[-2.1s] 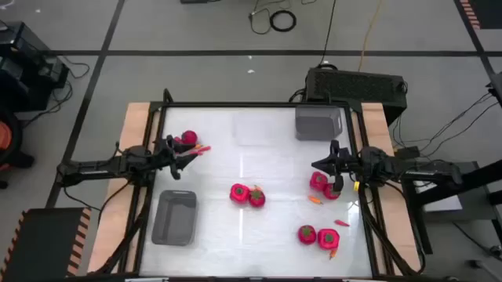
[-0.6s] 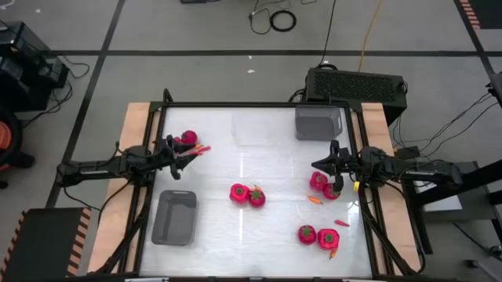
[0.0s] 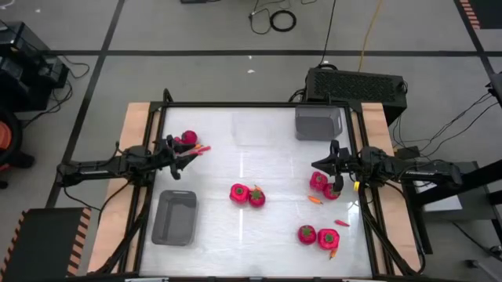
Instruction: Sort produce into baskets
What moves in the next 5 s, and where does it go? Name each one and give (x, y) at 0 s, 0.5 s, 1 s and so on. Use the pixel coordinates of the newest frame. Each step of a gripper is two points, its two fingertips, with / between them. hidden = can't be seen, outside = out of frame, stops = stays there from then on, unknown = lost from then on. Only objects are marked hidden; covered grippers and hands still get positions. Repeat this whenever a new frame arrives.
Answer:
robot's left gripper: (196, 147)/(198, 155) (196, 147)/(198, 155) (196, 147)/(198, 155) (196, 146)/(198, 154) (195, 144)/(197, 153) (196, 146)/(194, 149) (192, 136)/(192, 141) (209, 134)/(212, 145) (217, 141)/(220, 152) (222, 143)/(225, 153) (223, 144)/(226, 154)
robot's right gripper: (311, 165)/(311, 165) (311, 165)/(311, 165) (311, 165)/(311, 165) (313, 160)/(313, 160) (310, 152)/(310, 152) (298, 165)/(299, 164) (299, 169)/(300, 166) (305, 176)/(311, 162) (310, 181)/(320, 165) (316, 184)/(326, 168) (314, 187)/(323, 171)

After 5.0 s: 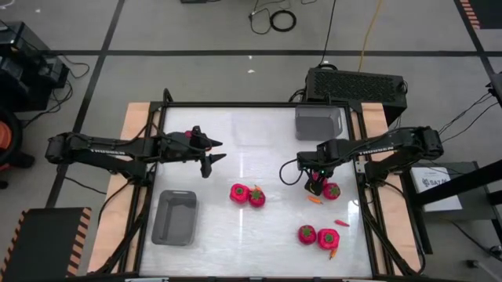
red bell pepper: (318, 181) (318, 182) (315, 181) (305, 157) (296, 134) (298, 117) (318, 110) (326, 115) (326, 119) (325, 125) (325, 125)
robot's left gripper: (223, 144)/(226, 154) (223, 144)/(226, 155) (218, 144)/(221, 154) (209, 138)/(213, 148) (211, 135)/(215, 144) (212, 133)/(217, 143) (219, 140)/(225, 149) (221, 144)/(228, 153) (221, 144)/(228, 153) (221, 144)/(228, 153) (221, 151)/(227, 161)
robot's right gripper: (314, 187)/(323, 171) (313, 188)/(322, 173) (309, 186)/(316, 176) (272, 153)/(279, 143) (274, 129)/(284, 121) (290, 120)/(302, 114) (310, 112)/(324, 109) (318, 119)/(332, 115) (318, 119)/(332, 113) (320, 118)/(334, 113) (313, 128)/(327, 122)

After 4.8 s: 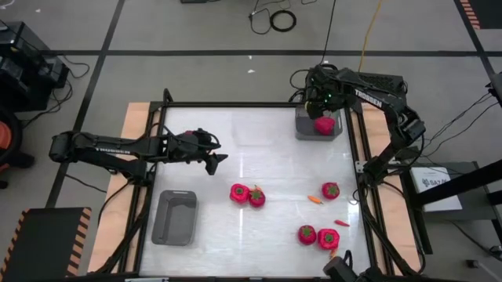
red bell pepper: (328, 239) (328, 239) (328, 239) hidden hidden hidden hidden hidden hidden (321, 187) (314, 145)
robot's left gripper: (222, 147)/(228, 156) (217, 156)/(222, 166) (214, 166)/(216, 178) (218, 167)/(220, 179) (222, 161)/(224, 173) (221, 160)/(224, 172) (221, 160)/(224, 172) (221, 160)/(224, 172) (221, 159)/(224, 171) (221, 154)/(225, 167) (221, 154)/(225, 166)
robot's right gripper: (319, 117)/(333, 111) (307, 149)/(321, 142) (300, 177)/(317, 173) (296, 216)/(310, 207) (324, 238)/(341, 230) (321, 245)/(338, 238) (323, 243)/(335, 239) (327, 241)/(333, 238) (328, 237)/(331, 236) (329, 214)/(330, 214) (319, 144)/(320, 144)

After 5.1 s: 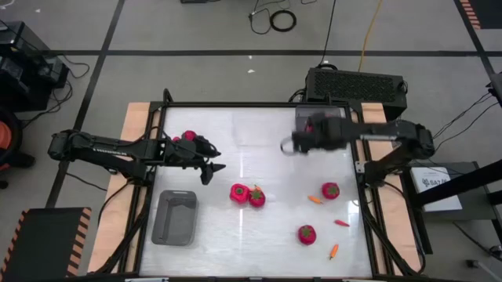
red bell pepper: (312, 131) (307, 108) (304, 115) stops
robot's left gripper: (221, 154)/(226, 165) (221, 155)/(226, 165) (220, 154)/(226, 163) (220, 154)/(226, 164) (222, 151)/(225, 164) (225, 160)/(225, 173) (217, 171)/(217, 184) (202, 160)/(204, 171) (199, 159)/(204, 167) (204, 158)/(210, 167) (206, 161)/(211, 171)
robot's right gripper: (319, 133)/(320, 132) (311, 109)/(312, 109) (305, 116)/(306, 115) (306, 118)/(311, 116) (292, 131)/(299, 130) (237, 192)/(240, 188) (223, 206)/(225, 200) (222, 196)/(223, 187) (232, 196)/(231, 176) (238, 197)/(242, 179) (236, 198)/(240, 179)

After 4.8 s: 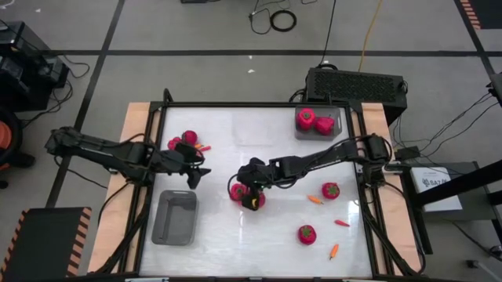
red bell pepper: (239, 193) (240, 192) (240, 192) (241, 183) (269, 155) (305, 131) (320, 125) (323, 121) (324, 118) stops
robot's right gripper: (237, 198)/(241, 179) (234, 196)/(237, 182) (236, 192)/(237, 186) (237, 185)/(237, 184) (265, 144)/(265, 143) (304, 122)/(304, 121) (316, 119)/(316, 119) (326, 109)/(327, 109) (327, 105)/(327, 105) stops

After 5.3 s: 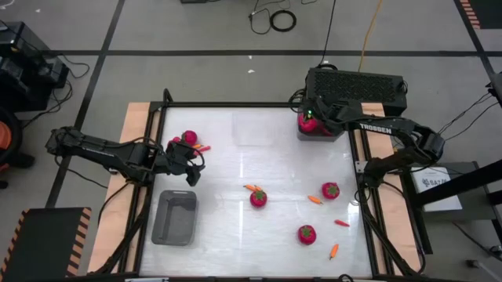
red bell pepper: (177, 146) (177, 146) (177, 146) (177, 146) (177, 146) (177, 145) (177, 144) (194, 144) (236, 146) (279, 135) (315, 124)
robot's left gripper: (198, 157)/(205, 167) (198, 158)/(205, 168) (168, 147)/(179, 155) (169, 140)/(180, 147) (172, 139)/(180, 144) (173, 142)/(178, 146) (174, 143)/(175, 143) (182, 141)/(182, 141) (227, 142)/(227, 142) (282, 135)/(282, 135) (316, 122)/(316, 122)
robot's right gripper: (325, 107)/(327, 107) (317, 106)/(327, 106) (292, 108)/(301, 106) (269, 134)/(278, 130) (268, 141)/(276, 136) (268, 141)/(276, 136) (268, 141)/(276, 136) (266, 143)/(274, 139) (291, 140)/(300, 138) (309, 127)/(318, 125) (321, 120)/(329, 116)

